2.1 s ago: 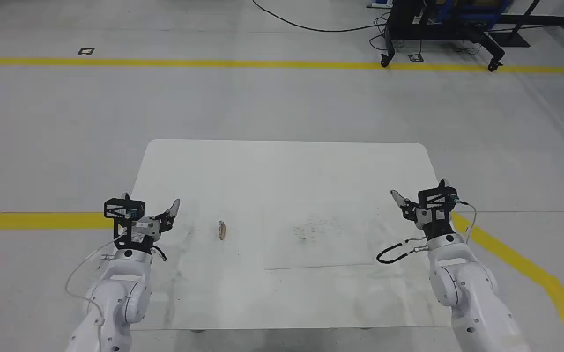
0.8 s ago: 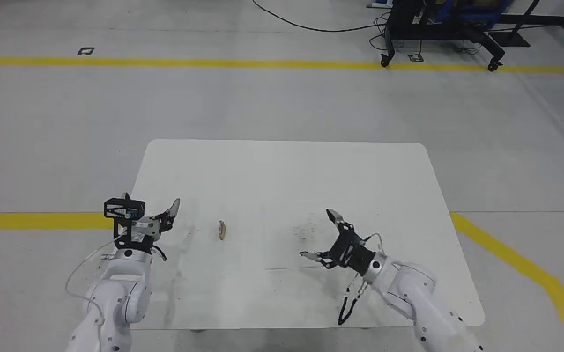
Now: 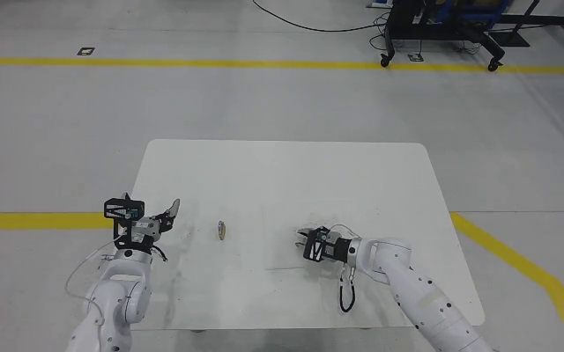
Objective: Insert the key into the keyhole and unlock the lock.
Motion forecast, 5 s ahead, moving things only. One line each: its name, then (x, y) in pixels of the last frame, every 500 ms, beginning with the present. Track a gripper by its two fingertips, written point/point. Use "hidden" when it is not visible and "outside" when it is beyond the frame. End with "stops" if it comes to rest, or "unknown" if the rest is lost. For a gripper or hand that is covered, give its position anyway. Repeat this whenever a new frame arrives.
small silver key: (301, 238) (300, 237) (302, 235) (303, 232) (305, 228) (307, 224) (310, 219) (316, 204) (304, 203) (293, 202) (283, 201)
robot's left gripper: (127, 196)/(183, 202) (127, 196)/(183, 202) (127, 196)/(183, 202) (185, 164)/(237, 193) (257, 178)/(282, 225) (251, 177)/(273, 221) (240, 165)/(276, 206) (218, 169)/(255, 206) (241, 167)/(235, 193) (266, 192)/(265, 203) (274, 199)/(274, 209)
robot's right gripper: (296, 245)/(300, 229) (297, 235)/(297, 234) (299, 231)/(299, 231) (299, 231)/(299, 230) (302, 228)/(302, 228) (305, 219)/(305, 219) (306, 214)/(306, 214) (318, 199)/(319, 199) (305, 199)/(305, 199) (293, 190)/(293, 190) (286, 193)/(286, 193)

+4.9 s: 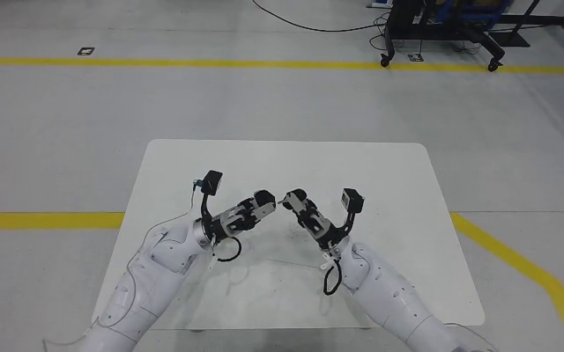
small silver key: (284, 202) (279, 199) (275, 196) (272, 190) (296, 224) (298, 226) (300, 225) stops
robot's left gripper: (274, 198)/(273, 208) (276, 205)/(276, 205) (269, 199)/(269, 199) (265, 194)/(265, 194) (290, 225)/(290, 226) (292, 227)/(292, 227) (291, 225)/(294, 230) (276, 204)/(290, 234) (207, 213)/(246, 241) (194, 229)/(238, 247) (211, 225)/(236, 235)
robot's right gripper: (288, 193)/(288, 193) (283, 194)/(283, 194) (281, 200)/(281, 190) (284, 213)/(286, 188) (299, 229)/(304, 200) (296, 228)/(298, 219) (299, 226)/(299, 226) (303, 223)/(303, 222) stops

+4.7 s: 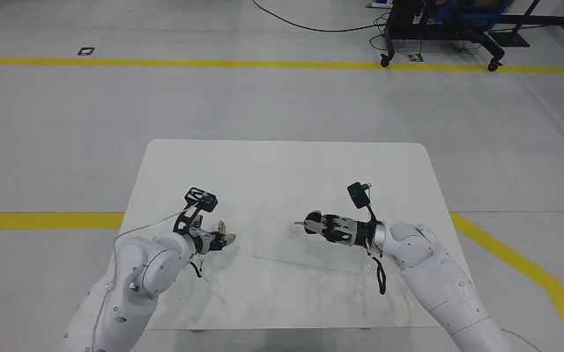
brass padlock: (222, 231) (223, 232) (224, 233) (231, 229) (248, 216) (260, 204) (259, 198) (257, 193) (257, 194) (262, 202) (266, 206)
small silver key: (302, 224) (302, 224) (302, 224) (301, 220) (298, 210) (295, 200) (293, 194) (292, 188) (286, 188) (279, 198) (279, 211)
robot's left gripper: (198, 224)/(238, 240) (215, 224)/(234, 232) (223, 227)/(226, 227) (227, 224)/(228, 224) (247, 189)/(247, 189) (263, 203)/(263, 203) (261, 199)/(261, 199) (259, 195)/(259, 195) (259, 179)/(259, 179) (265, 201)/(265, 201) (273, 199)/(273, 199)
robot's right gripper: (303, 223)/(303, 222) (303, 223)/(303, 222) (303, 223)/(303, 222) (303, 223)/(303, 222) (303, 223)/(303, 222) (292, 193)/(292, 193) (266, 191)/(266, 191) (274, 187)/(274, 187) (292, 184)/(292, 184) (287, 195)/(287, 195) (287, 216)/(287, 215)

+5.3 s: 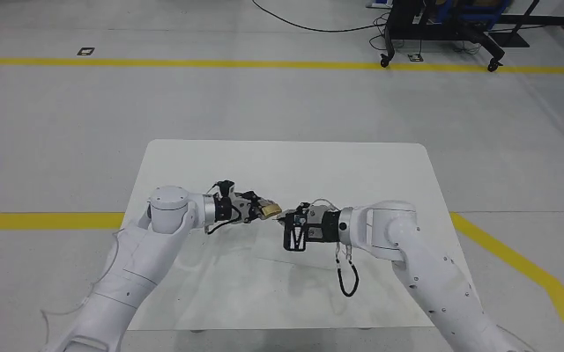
robot's left gripper: (274, 205)/(274, 205) (275, 206)/(275, 205) (277, 207)/(277, 207) (278, 210)/(278, 209) (279, 209)/(279, 209) (276, 209)/(276, 208) (280, 215)/(280, 214) stops

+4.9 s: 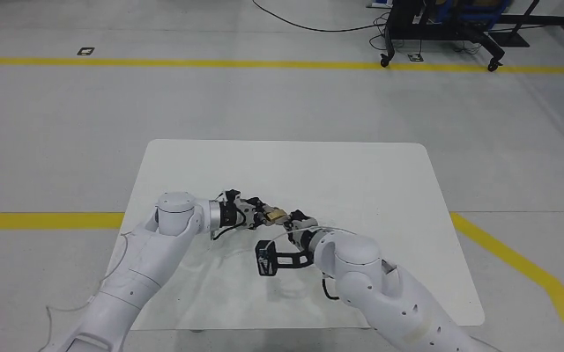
robot's right gripper: (283, 218)/(283, 217) (285, 216)/(285, 215) (284, 216)/(284, 215) (284, 216)/(284, 216) (282, 216)/(282, 216) (271, 221)/(271, 220) (286, 216)/(286, 215) (282, 215)/(282, 215) stops

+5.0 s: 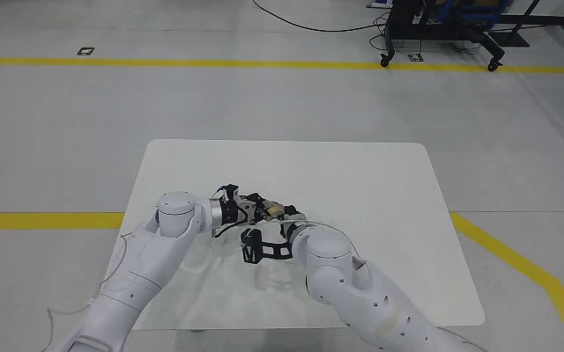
brass padlock: (274, 209) (274, 209) (274, 209) (274, 209) (275, 207) (271, 202) (270, 190) (272, 185) (273, 187) (274, 188) (272, 184)
small silver key: (279, 216) (279, 217) (279, 217) (280, 217) (281, 214) (278, 208) (277, 199) (279, 195) (280, 198) (281, 200) (278, 195)
robot's left gripper: (279, 206)/(279, 206) (277, 206)/(277, 205) (277, 206)/(277, 206) (278, 207)/(278, 206) (279, 206)/(279, 206) (275, 202)/(275, 202) (272, 184)/(272, 183) (280, 186)/(280, 186) (283, 189)/(283, 189) (274, 176)/(274, 175) (274, 174)/(274, 174)
robot's right gripper: (281, 214)/(281, 212) (283, 226)/(283, 204) (284, 228)/(284, 212) (282, 218)/(282, 217) (279, 217)/(279, 215) (282, 243)/(282, 191) (275, 252)/(283, 201) (280, 230)/(280, 230) (280, 219)/(280, 218) (281, 215)/(283, 207) (269, 222)/(279, 195)

